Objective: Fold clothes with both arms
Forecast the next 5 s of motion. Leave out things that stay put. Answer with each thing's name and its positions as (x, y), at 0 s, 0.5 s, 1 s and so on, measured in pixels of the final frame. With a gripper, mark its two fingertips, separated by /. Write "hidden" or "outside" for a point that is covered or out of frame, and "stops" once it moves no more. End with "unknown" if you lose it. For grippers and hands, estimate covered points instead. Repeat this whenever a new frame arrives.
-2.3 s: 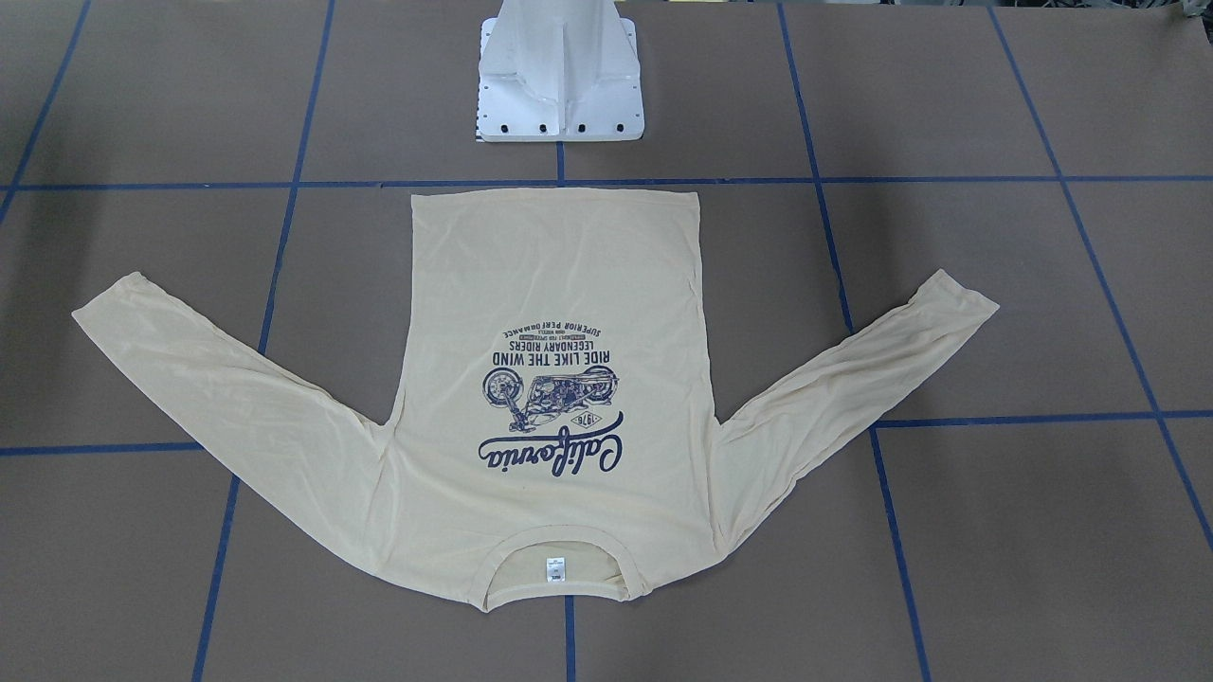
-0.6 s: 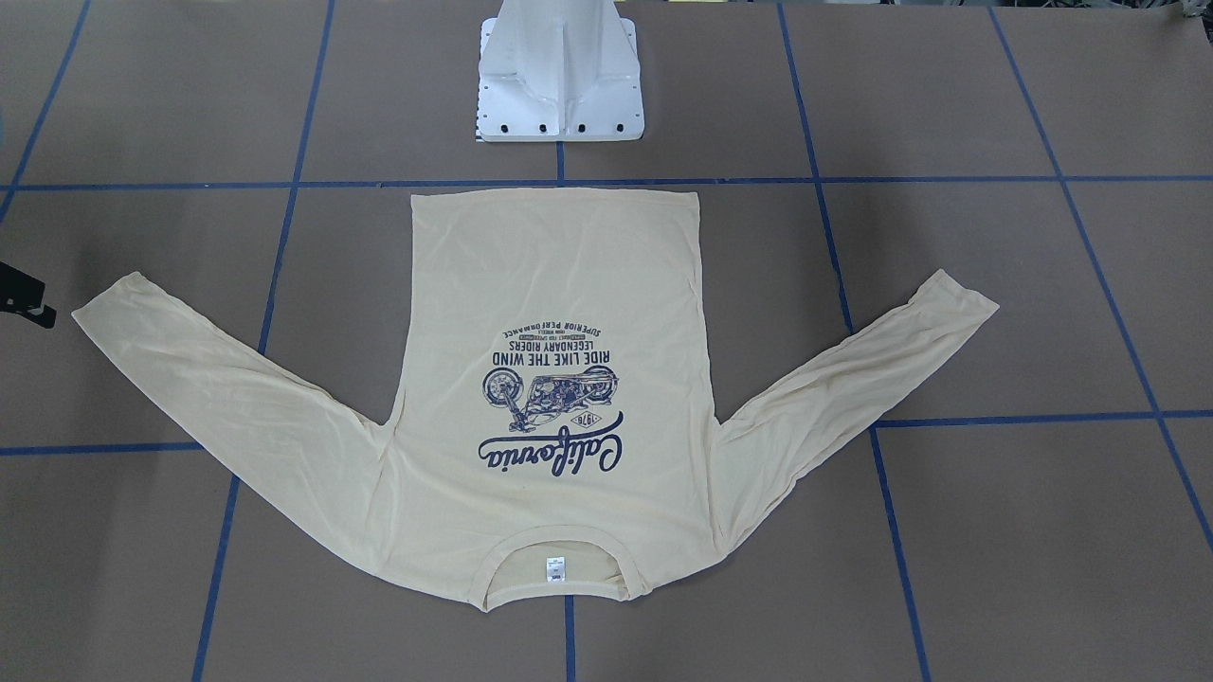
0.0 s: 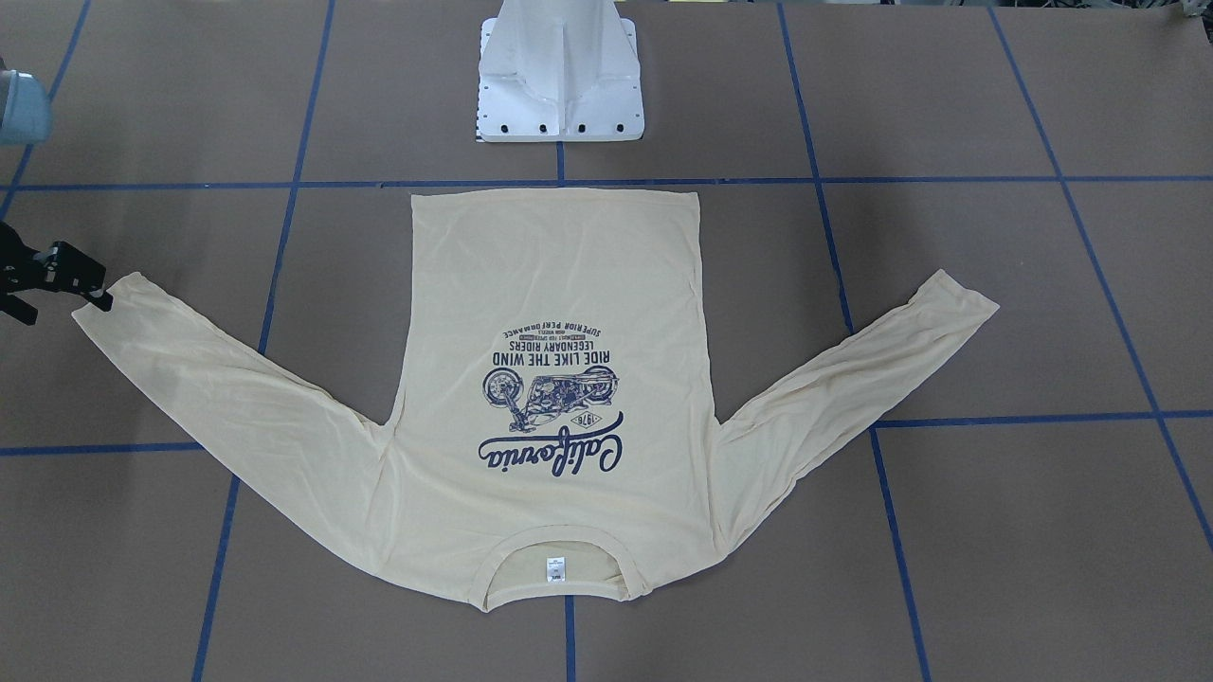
cream long-sleeve printed shirt: (531, 404) (531, 404) (531, 404) (531, 404) (531, 404) (531, 404) (531, 404) (535, 404) (542, 406) (553, 408) (566, 408)
robot's right gripper: (105, 307)/(35, 320) (125, 305)/(54, 318) (117, 304)/(46, 319) (117, 307)/(54, 320) (112, 310)/(71, 319) (111, 310)/(70, 318) (103, 314)/(93, 316) (115, 307)/(113, 308) (173, 333)/(171, 334) (305, 390)/(303, 391) (444, 385)/(442, 385)

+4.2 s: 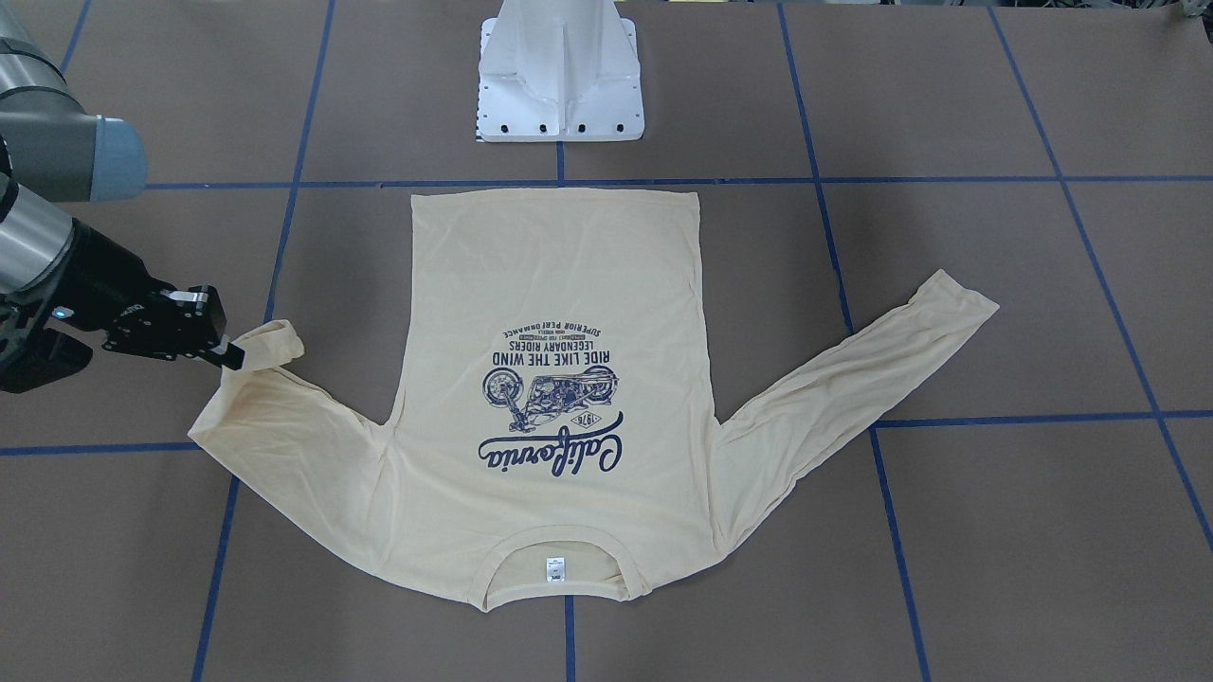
cream long-sleeve printed shirt: (546, 407) (559, 408) (573, 409) (584, 409) stops
robot's left gripper: outside outside outside outside outside outside outside outside/(1165, 312) (1081, 313)/(1029, 317) (1015, 298)/(962, 304) (1000, 295)/(953, 300)
robot's right gripper: (238, 362)/(237, 363) (360, 393)/(358, 394) (550, 396)/(548, 397) (669, 426)/(667, 427) (694, 437)/(692, 437) (720, 440)/(696, 447) (729, 434)/(649, 446) (629, 415)/(549, 418) (458, 362)/(375, 367) (337, 337)/(252, 346) (329, 334)/(244, 343)

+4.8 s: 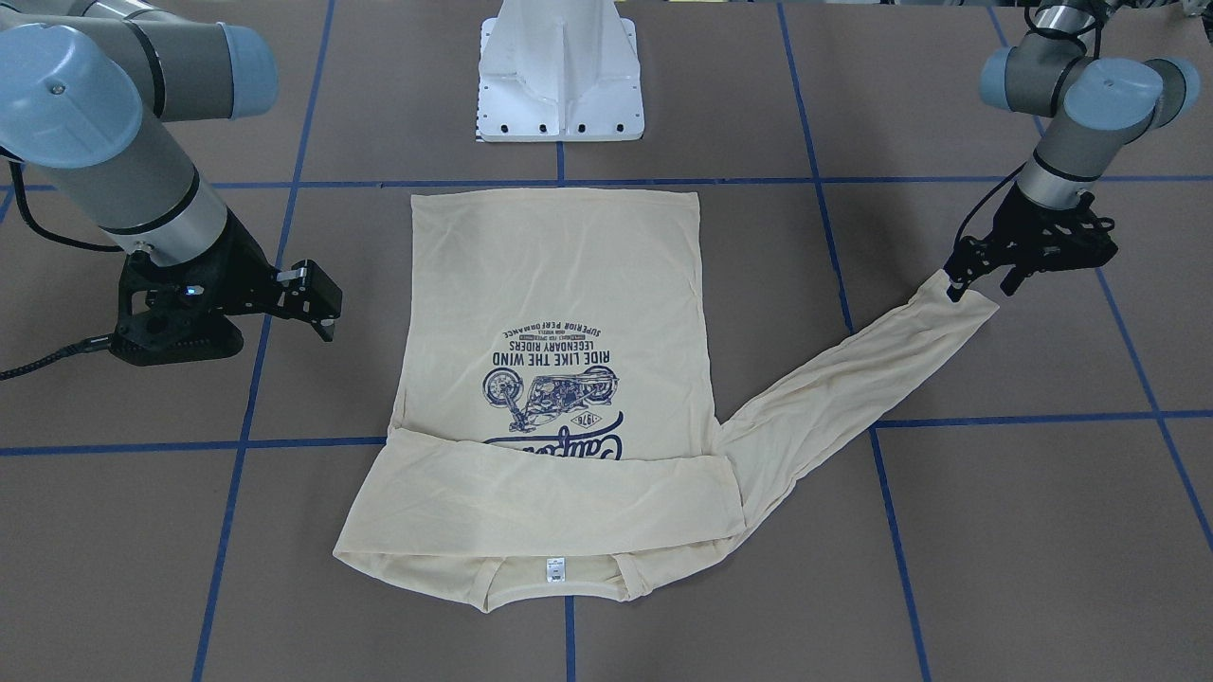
cream long-sleeve printed shirt: (584, 409) (584, 409) (585, 409) (586, 409) (584, 409) (580, 409) (573, 409) (560, 411) stops
robot's left gripper: (1003, 294)/(952, 300) (1000, 296)/(956, 302) (997, 299)/(960, 304) (974, 305)/(973, 305) (953, 291)/(952, 291) (915, 280)/(913, 280) (814, 274)/(813, 274) (673, 257)/(672, 257) (582, 287)/(581, 287) (545, 327)/(544, 327) (507, 354)/(506, 354)
robot's right gripper: (328, 334)/(243, 343) (330, 333)/(245, 342) (330, 332)/(244, 341) (326, 329)/(240, 338) (307, 324)/(222, 332) (245, 312)/(161, 319) (198, 306)/(113, 315) (187, 306)/(102, 314) stops

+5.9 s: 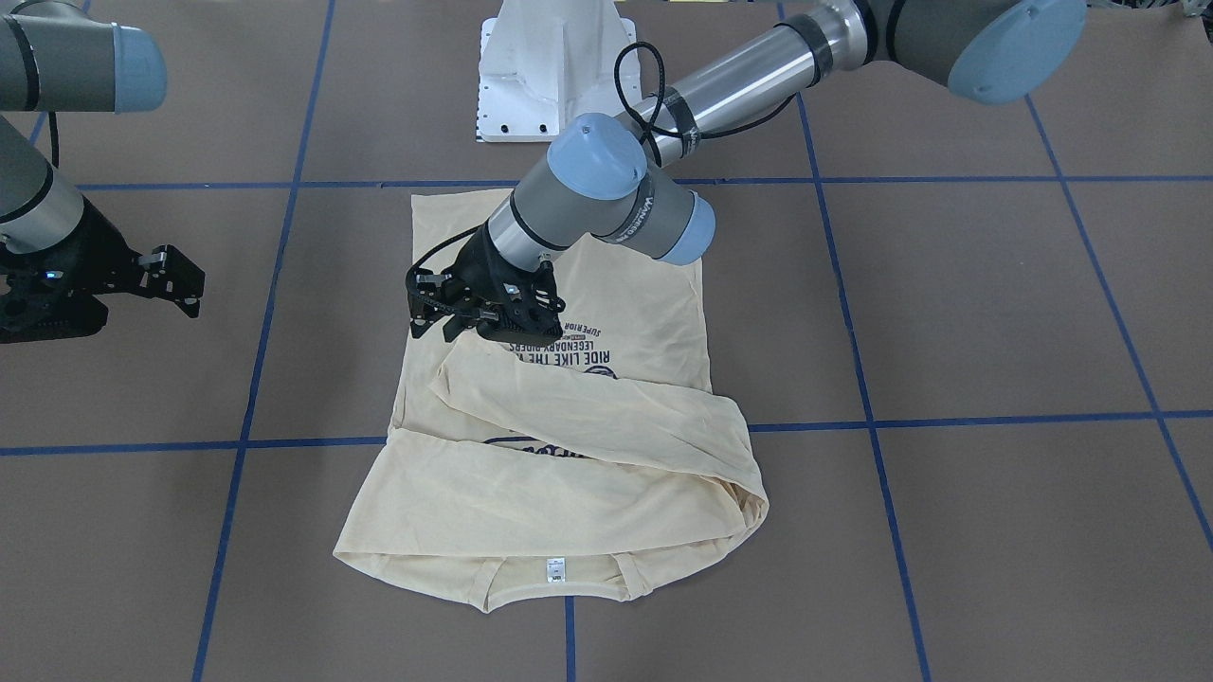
robot's left gripper: (442, 338)/(415, 334) (489, 335)/(425, 325) (560, 276)/(494, 269) (627, 216)/(561, 204) (640, 199)/(574, 187) (642, 199)/(575, 187) (644, 201)/(577, 188) (645, 201)/(578, 188) (646, 201)/(579, 188) (651, 204)/(585, 193) (658, 207)/(593, 197)
robot's right gripper: (194, 311)/(109, 318) (204, 308)/(119, 316) (273, 261)/(195, 267) (394, 214)/(328, 219) (432, 207)/(372, 211) (450, 207)/(394, 211) (447, 206)/(397, 209) (443, 202)/(397, 205) (438, 202)/(402, 204) (425, 198)/(424, 198) (429, 194)/(428, 194)

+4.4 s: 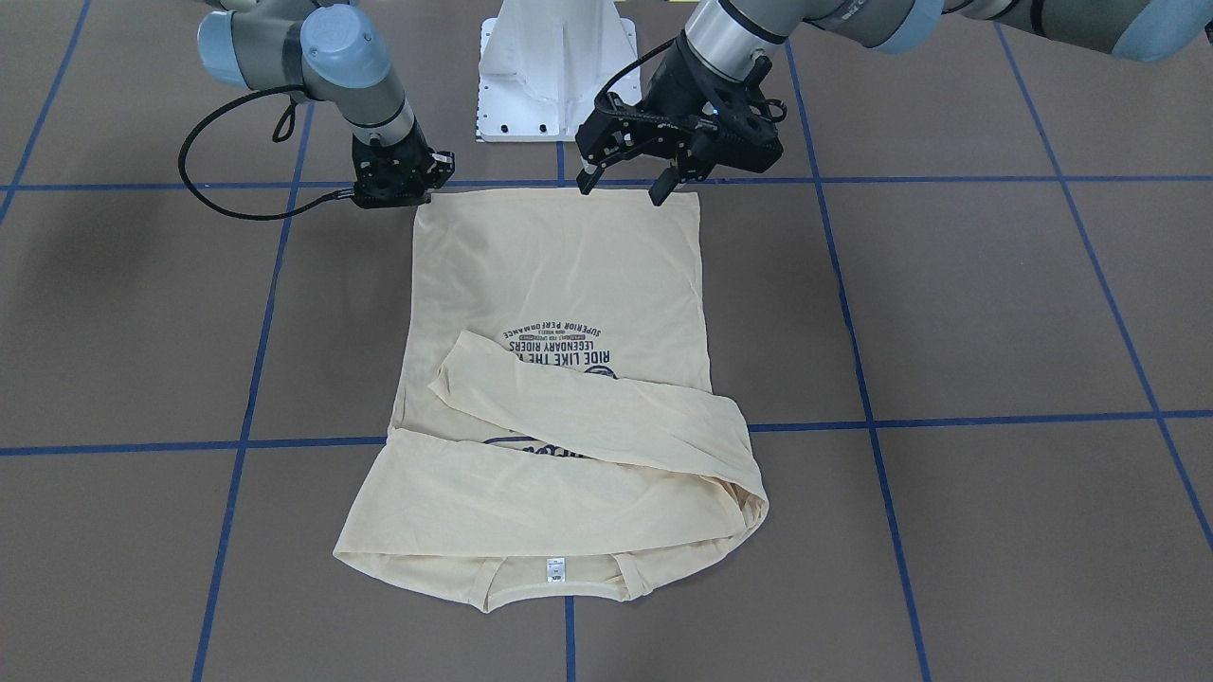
cream long-sleeve printed shirt: (555, 411) (555, 411) (555, 411) (555, 410) (555, 409) (555, 409) (555, 409) (555, 409) (555, 409) (555, 397) (554, 382)
robot's left gripper: (649, 203)/(582, 191) (654, 206)/(588, 195) (688, 207)/(627, 204) (698, 190)/(642, 198) (703, 186)/(651, 197) (707, 196)/(662, 207) (710, 199)/(672, 209) (708, 200)/(676, 208) (703, 196)/(675, 204) (689, 199)/(686, 200) (687, 184)/(686, 185)

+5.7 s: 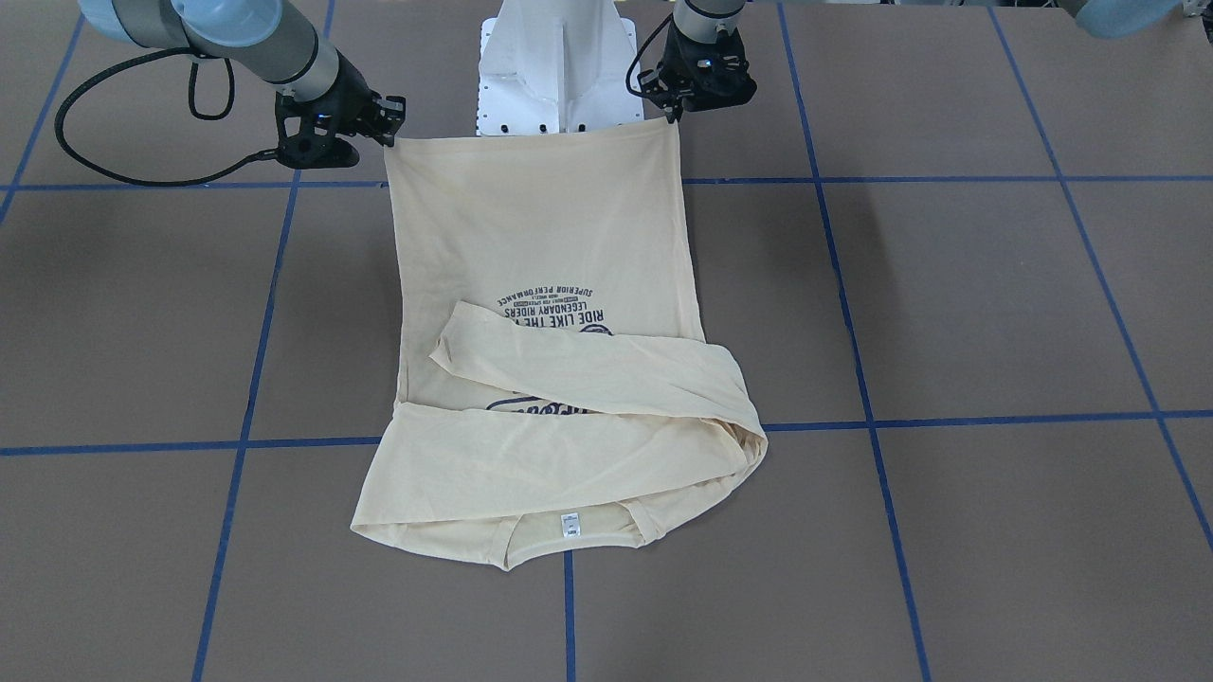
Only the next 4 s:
cream long-sleeve printed shirt: (553, 362) (554, 350) (555, 338) (557, 357) (559, 387) stops
robot's left gripper: (671, 120)/(670, 120) (665, 79)/(664, 79) (677, 116)/(676, 116) (704, 217)/(703, 217) (740, 338)/(738, 338) (730, 414)/(729, 414) (706, 430)/(705, 430) (719, 436)/(718, 436) (717, 436)/(716, 437)
robot's right gripper: (390, 141)/(389, 141) (381, 113)/(381, 113) (370, 173)/(369, 173) (359, 288)/(358, 288) (361, 384)/(360, 384) (376, 437)/(375, 437) (385, 443)/(385, 442) (376, 453)/(375, 452) (381, 455)/(380, 455)

